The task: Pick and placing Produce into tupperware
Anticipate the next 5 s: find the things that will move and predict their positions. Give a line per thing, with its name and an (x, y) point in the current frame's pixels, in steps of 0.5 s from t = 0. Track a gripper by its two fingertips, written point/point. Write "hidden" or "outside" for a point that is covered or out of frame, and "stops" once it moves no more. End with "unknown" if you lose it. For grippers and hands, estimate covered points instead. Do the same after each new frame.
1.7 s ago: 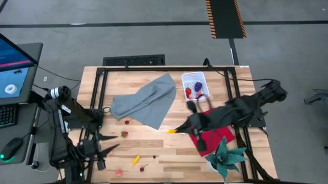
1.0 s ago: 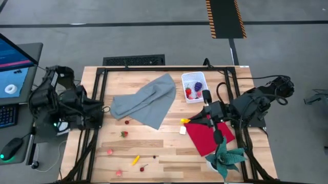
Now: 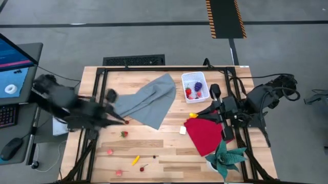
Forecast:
small yellow toy banana: (194, 116) (200, 84) (202, 76) (198, 84) hidden hidden (190, 97) stops
robot's left gripper: (125, 123)/(125, 125) (146, 109)/(145, 110) (145, 113)/(144, 114) (145, 113)/(144, 114) (148, 108)/(148, 109) (150, 105)/(149, 106) (150, 103)/(150, 104) (148, 117)/(148, 118) (148, 133)/(147, 139) (152, 147)/(151, 153) (155, 152)/(154, 158)
robot's right gripper: (196, 117)/(196, 116) (202, 83)/(202, 83) (203, 77)/(204, 76) (202, 89)/(202, 88) (195, 91)/(196, 91) (193, 92)/(195, 89) (189, 93)/(191, 89) (184, 124)/(182, 119) (178, 150)/(176, 145) (177, 160)/(175, 156) (181, 167)/(178, 162)

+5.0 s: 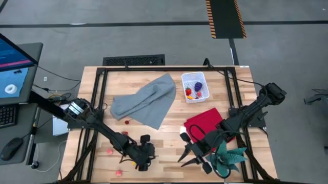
robot's left gripper: (155, 152)/(154, 158) (154, 153)/(154, 159) (155, 153)/(154, 159) (154, 153)/(154, 159) (155, 155)/(155, 161) (155, 156)/(155, 160) (157, 157)/(157, 160) (158, 154)/(157, 155) (155, 157)/(154, 161) stops
robot's right gripper: (181, 167)/(178, 162) (181, 167)/(178, 162) (181, 167)/(178, 162) (181, 167)/(178, 162) (181, 167)/(178, 162) (181, 167)/(178, 162) (181, 167)/(178, 162) (184, 169)/(181, 164) (186, 171)/(182, 167) stops

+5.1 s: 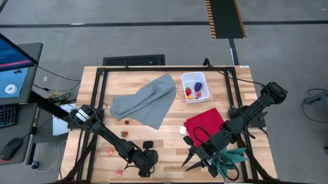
robot's left gripper: (156, 159)/(155, 163) (156, 158)/(156, 161) (159, 147)/(159, 149) (168, 130)/(168, 132) (177, 88)/(177, 89) (187, 72)/(187, 73) (191, 77)/(192, 78) (191, 79)/(192, 83) (188, 81)/(189, 87) (182, 84)/(179, 90) (161, 96)/(155, 105)
robot's right gripper: (186, 171)/(182, 167) (186, 171)/(182, 167) (187, 172)/(183, 167) (193, 172)/(190, 166) (193, 171)/(190, 165) (191, 168)/(188, 163) (193, 171)/(190, 166) (192, 170)/(190, 165) (190, 151)/(189, 145) (183, 132)/(183, 127) (180, 128)/(180, 124)

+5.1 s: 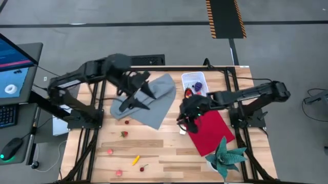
robot's left gripper: (156, 99)/(150, 109) (135, 114)/(129, 124) (130, 132)/(123, 142) (125, 139)/(118, 149) (127, 136)/(122, 146) (126, 137)/(120, 148) (128, 133)/(123, 143) (133, 127)/(132, 137) (137, 133)/(135, 142) (139, 136)/(137, 145) (141, 138)/(139, 147)
robot's right gripper: (178, 125)/(178, 121) (169, 126)/(169, 123) (156, 145)/(155, 141) (154, 148)/(152, 144) (146, 149)/(144, 143) (147, 153)/(143, 144) (164, 156)/(161, 147) (170, 154)/(166, 144) (197, 136)/(191, 126) (221, 133)/(214, 123) (215, 113)/(213, 105)

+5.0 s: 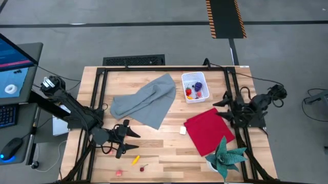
small yellow toy banana: (136, 160) (136, 160) (136, 160) (136, 160) (136, 160) (136, 160) (138, 159) (143, 153) (156, 145) (173, 133) (181, 122)
robot's left gripper: (141, 138)/(139, 147) (141, 137)/(139, 146) (141, 137)/(140, 146) (137, 138)/(138, 145) (138, 152)/(139, 158) (137, 157)/(140, 163) (135, 156)/(138, 161) (142, 152)/(142, 152) (157, 144)/(157, 145) (176, 131)/(176, 133) (184, 121)/(184, 122)
robot's right gripper: (215, 113)/(213, 105) (208, 120)/(207, 112) (210, 126)/(207, 118) stops

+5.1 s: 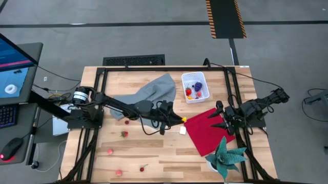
small yellow toy banana: (182, 120) (182, 116) (181, 107) (182, 93) (186, 94) (190, 95) (192, 95) stops
robot's left gripper: (184, 121)/(184, 122) (185, 118)/(185, 119) (183, 108)/(183, 110) (185, 84)/(185, 85) (192, 83)/(193, 84) (191, 84)/(194, 87) (188, 89)/(190, 93) (183, 105)/(182, 111) (168, 114)/(166, 121) (146, 119)/(143, 126) (138, 121)/(136, 126)

